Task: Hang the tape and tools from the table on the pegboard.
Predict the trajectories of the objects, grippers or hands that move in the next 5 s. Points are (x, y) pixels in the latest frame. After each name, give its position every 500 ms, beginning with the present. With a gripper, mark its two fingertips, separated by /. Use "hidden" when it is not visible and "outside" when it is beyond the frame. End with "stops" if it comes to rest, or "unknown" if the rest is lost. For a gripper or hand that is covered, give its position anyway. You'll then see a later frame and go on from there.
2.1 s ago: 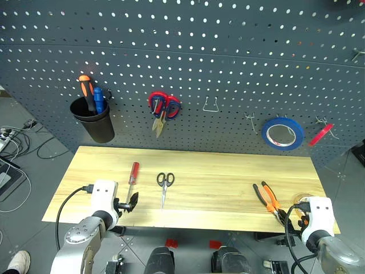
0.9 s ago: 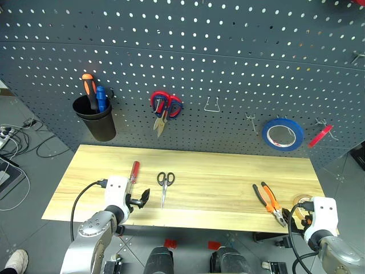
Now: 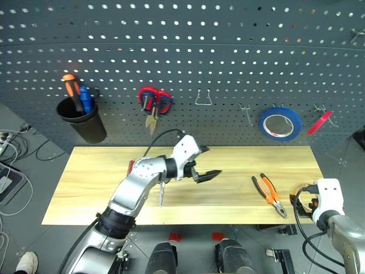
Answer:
yellow tape roll: (306, 196) (307, 188) (310, 180) (312, 173) (317, 175) (317, 174) (276, 156) (247, 125) (249, 120) (238, 122) (242, 115)
orange and black pliers: (270, 195) (269, 187) (270, 181) (270, 175) (271, 177) (267, 182) (264, 190) (271, 197) (270, 196) (270, 195) (271, 190)
small black-handled scissors: (163, 186) (159, 181) (157, 176) (155, 171) (157, 172) (156, 180) (158, 189) (167, 187) (165, 188) (164, 187) (162, 183)
red-handled screwdriver: (129, 181) (124, 179) (121, 175) (117, 171) (120, 172) (121, 180) (125, 186) (134, 183) (131, 184) (131, 183) (129, 179)
left gripper: (210, 149)/(222, 171) (233, 154)/(239, 180) (245, 158)/(247, 185) (257, 161)/(254, 190) (254, 163)/(252, 191) (238, 155)/(245, 184) (207, 139)/(223, 163) (191, 130)/(211, 148) (207, 126)/(226, 145) (207, 134)/(225, 153) (204, 159)/(217, 181)
right gripper: (290, 195)/(318, 197) (292, 188)/(319, 189) (294, 182)/(319, 183) (295, 176)/(319, 176) (309, 179)/(316, 179) (305, 182)/(311, 180) (259, 170)/(264, 166) (233, 143)/(238, 137) (238, 139)/(245, 131) (238, 156)/(255, 137) (250, 173)/(269, 158)

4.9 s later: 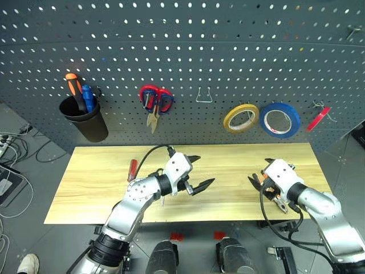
yellow tape roll: (241, 118) (244, 103) (252, 96) (248, 91) (246, 90) (245, 93) (245, 111) (249, 120) (246, 124) (236, 127) (238, 126)
orange and black pliers: (270, 192) (271, 181) (273, 175) (275, 173) (276, 171) (264, 172) (242, 144) (231, 111) (213, 84) (211, 74) (210, 85)
small black-handled scissors: (163, 185) (160, 175) (158, 170) (157, 169) (156, 168) (157, 170) (160, 180) (164, 185) (164, 187) (161, 190) (163, 190)
red-handled screwdriver: (131, 180) (124, 174) (122, 170) (120, 168) (119, 168) (120, 170) (127, 176) (131, 181) (132, 184) (128, 187) (130, 187)
left gripper: (201, 157)/(215, 178) (218, 166)/(225, 193) (219, 173)/(224, 201) (218, 173)/(224, 201) (218, 172)/(224, 200) (211, 166)/(222, 193) (188, 151)/(207, 172) (174, 137)/(196, 155) (174, 120)/(197, 136) (180, 118)/(202, 133) (180, 119)/(202, 135)
right gripper: (248, 176)/(265, 159) (260, 161)/(284, 155) (257, 158)/(286, 155) (258, 157)/(283, 154) (261, 157)/(279, 153) (252, 171)/(268, 160) (229, 143)/(247, 129) (217, 113)/(239, 97) (200, 86)/(224, 71) (196, 76)/(221, 60) (193, 81)/(217, 66)

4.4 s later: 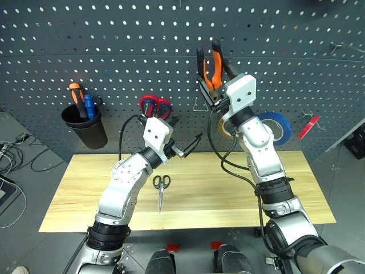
yellow tape roll: (236, 127) (237, 126) (239, 126) (241, 127) (248, 119) (256, 105) (257, 96) (260, 94) (261, 93) (263, 94) (255, 110)
orange and black pliers: (211, 71) (210, 83) (209, 94) (209, 99) (211, 89) (213, 70) (215, 57) (215, 54) (216, 53) (217, 53) (214, 75)
small black-handled scissors: (161, 190) (162, 190) (164, 190) (166, 190) (166, 184) (164, 174) (162, 168) (161, 167) (160, 166) (157, 164) (163, 144)
red-handled screwdriver: (128, 187) (130, 187) (132, 187) (134, 187) (134, 180) (130, 170) (127, 165) (126, 165) (125, 164) (125, 164) (129, 172)
left gripper: (180, 118)/(202, 133) (180, 119)/(202, 135) (180, 119)/(202, 137) (180, 125)/(202, 142) (170, 148)/(195, 157) (152, 171)/(181, 174) (145, 175)/(173, 179) (149, 174)/(170, 176) (155, 172)/(159, 174) (152, 168)/(156, 170) (156, 148)/(160, 150)
right gripper: (197, 75)/(221, 59) (194, 80)/(218, 65) (191, 85)/(215, 70) (196, 101)/(218, 86) (202, 149)/(218, 128) (201, 189)/(210, 162) (197, 196)/(203, 167) (193, 194)/(200, 165) (192, 190)/(200, 162) (201, 179)/(211, 152) (209, 165)/(224, 139)

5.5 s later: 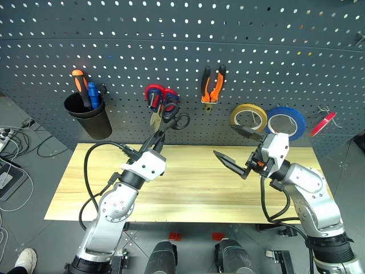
yellow tape roll: (249, 119) (249, 120) (249, 121) (248, 122) (250, 122) (249, 122) (250, 115) (254, 103) (255, 96) (255, 93) (261, 95)
orange and black pliers: (212, 87) (212, 88) (212, 90) (212, 91) (212, 91) (212, 91) (212, 82) (213, 67) (214, 56) (214, 53) (216, 54)
small black-handled scissors: (170, 123) (163, 122) (156, 122) (151, 120) (154, 121) (158, 114) (154, 104) (145, 93) (141, 85) (142, 84) (147, 82)
red-handled screwdriver: hidden hidden hidden hidden hidden hidden hidden (127, 170) (125, 166) (125, 166) (136, 164)
left gripper: (160, 130)/(164, 132) (154, 131)/(158, 132) (148, 131)/(152, 132) (144, 130)/(147, 131) (140, 131)/(151, 135) (131, 133)/(155, 144) (122, 141)/(149, 150) (111, 149)/(140, 152) (110, 152)/(141, 154) (122, 152)/(135, 153) (138, 150)/(145, 152)
right gripper: (213, 150)/(230, 125) (213, 150)/(230, 125) (213, 150)/(230, 125) (213, 150)/(230, 125) (214, 154)/(231, 129) (213, 155)/(230, 129) (203, 157)/(218, 131) (186, 157)/(199, 131) (183, 157)/(196, 132) (184, 155)/(197, 130) (190, 151)/(203, 126)

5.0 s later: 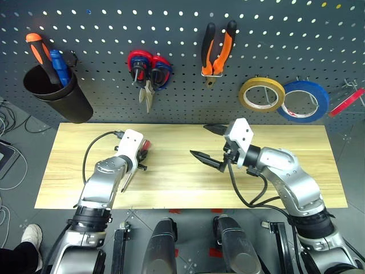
yellow tape roll: (261, 95) (255, 109) (265, 127) (256, 125) (248, 124) (249, 125) (251, 125) (252, 126) (253, 127) stops
orange and black pliers: (216, 54) (215, 74) (230, 95) (220, 95) (216, 95) (218, 96) (219, 96) (218, 96) (220, 97) (220, 98) (218, 99)
small black-handled scissors: (147, 82) (157, 96) (177, 110) (169, 111) (165, 112) (167, 112) (169, 113) (168, 113) (170, 113) (170, 115) (169, 116)
red-handled screwdriver: (136, 164) (136, 139) (102, 80) (107, 59) (98, 79) (100, 95) (104, 98) (112, 102) (116, 103) (118, 104) (117, 107)
left gripper: (138, 150)/(145, 152) (139, 127)/(145, 130) (95, 66)/(110, 68) (100, 44)/(115, 47) (91, 68)/(104, 68) (87, 87)/(108, 90) (79, 91)/(115, 94) (88, 95)/(127, 97) (115, 122)/(151, 124) (134, 153)/(166, 155) (135, 170)/(165, 172)
right gripper: (190, 151)/(203, 126) (199, 148)/(213, 122) (192, 123)/(210, 95) (195, 111)/(216, 86) (201, 115)/(222, 93) (203, 116)/(224, 93) (204, 115)/(225, 93) (205, 115)/(226, 94) (216, 139)/(237, 121) (239, 168)/(264, 160) (261, 184)/(292, 186)

